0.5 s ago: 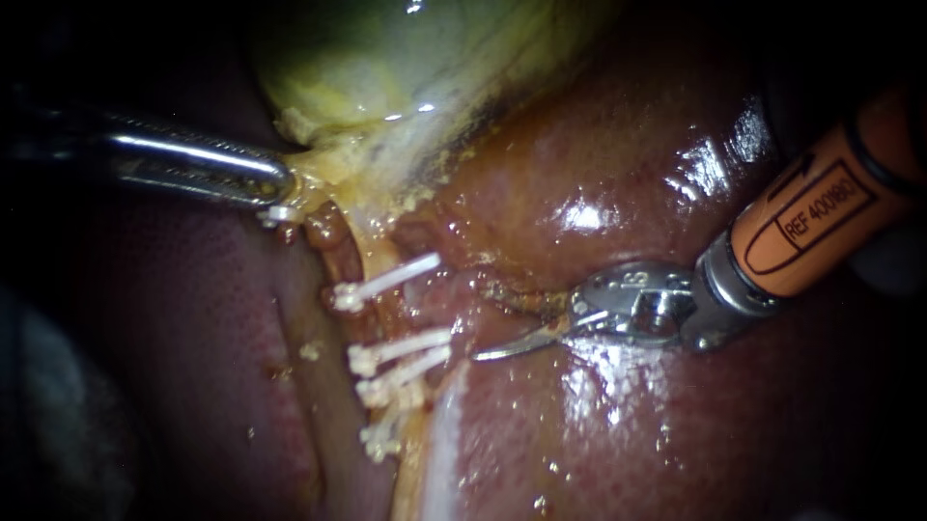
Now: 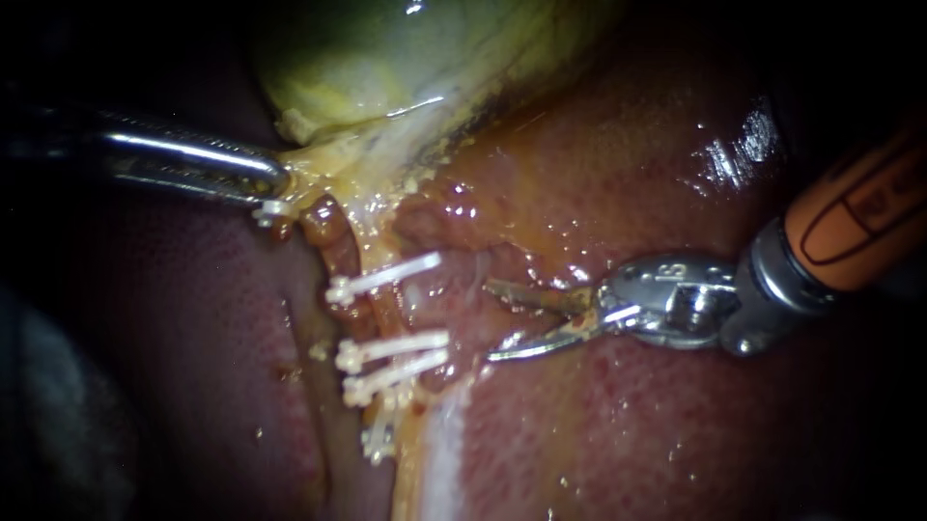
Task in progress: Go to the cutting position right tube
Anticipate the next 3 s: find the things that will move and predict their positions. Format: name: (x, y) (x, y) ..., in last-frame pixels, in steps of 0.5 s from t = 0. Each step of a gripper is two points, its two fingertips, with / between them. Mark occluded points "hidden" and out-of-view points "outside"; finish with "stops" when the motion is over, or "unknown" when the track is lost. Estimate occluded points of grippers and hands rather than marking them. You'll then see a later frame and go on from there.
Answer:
tissue tube with white clips: (390, 327) (389, 327) (387, 327) (380, 327) (374, 327) (364, 329) (354, 332)
right gripper: (488, 357)/(484, 284) (448, 349)/(452, 280) (408, 344)/(418, 281) (368, 356)/(377, 296) (328, 368)/(336, 311) (298, 377)/(299, 319) (269, 386)/(263, 324)

